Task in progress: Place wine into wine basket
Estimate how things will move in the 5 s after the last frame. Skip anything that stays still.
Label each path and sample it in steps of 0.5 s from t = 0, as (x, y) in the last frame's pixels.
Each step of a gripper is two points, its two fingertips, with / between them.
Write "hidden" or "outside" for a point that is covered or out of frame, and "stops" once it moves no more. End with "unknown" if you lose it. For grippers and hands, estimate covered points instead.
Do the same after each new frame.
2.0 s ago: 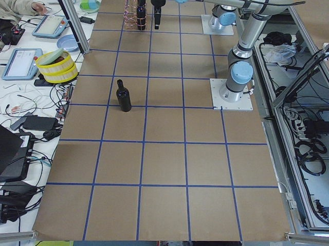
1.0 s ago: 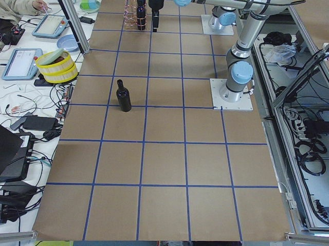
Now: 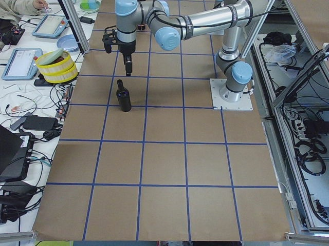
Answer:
robot's left gripper: (129, 75)/(126, 62) (124, 84)/(124, 71) (122, 89)/(122, 76) (120, 91)/(121, 78) (121, 91)/(122, 79) (122, 91)/(123, 82) (126, 88)/(126, 84) (127, 86)/(127, 84) (127, 86)/(127, 84) (123, 89)/(124, 82) (121, 91)/(121, 84)

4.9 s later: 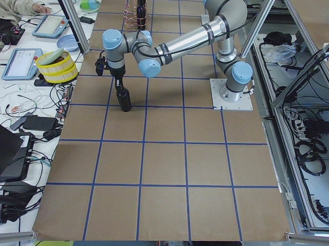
dark wine bottle: (123, 97) (124, 97) (125, 91) (136, 76) (149, 59) (160, 44) stops
robot's left gripper: (121, 91)/(121, 84) (122, 90)/(123, 85) (123, 86)/(123, 81) (135, 64)/(135, 60) (154, 45)/(154, 41) (161, 34)/(161, 31) (164, 33)/(164, 30) (163, 34)/(163, 31) (163, 35)/(163, 32) (163, 35)/(163, 32) (163, 35)/(162, 29)

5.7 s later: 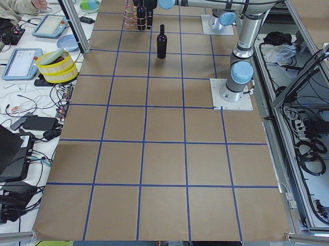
robot's left gripper: (149, 29)/(149, 21) (149, 33)/(149, 24) (158, 33)/(158, 23) (157, 36)/(158, 26) stops
robot's right gripper: outside outside outside (160, 17)/(162, 9) (157, 27)/(159, 20) (159, 29)/(161, 20) (161, 32)/(162, 23) (162, 34)/(163, 26) (162, 34)/(163, 28) (162, 33)/(162, 30) (160, 28)/(161, 26)

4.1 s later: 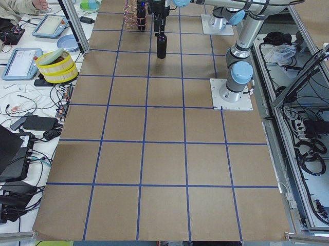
dark wine bottle: (162, 44) (160, 41) (159, 38) hidden hidden hidden hidden hidden (140, 5) (141, 7) (141, 10)
robot's right gripper: (162, 33)/(163, 29) (162, 32)/(162, 29) (160, 26)/(160, 23) (157, 8)/(158, 5) outside outside outside outside outside outside outside

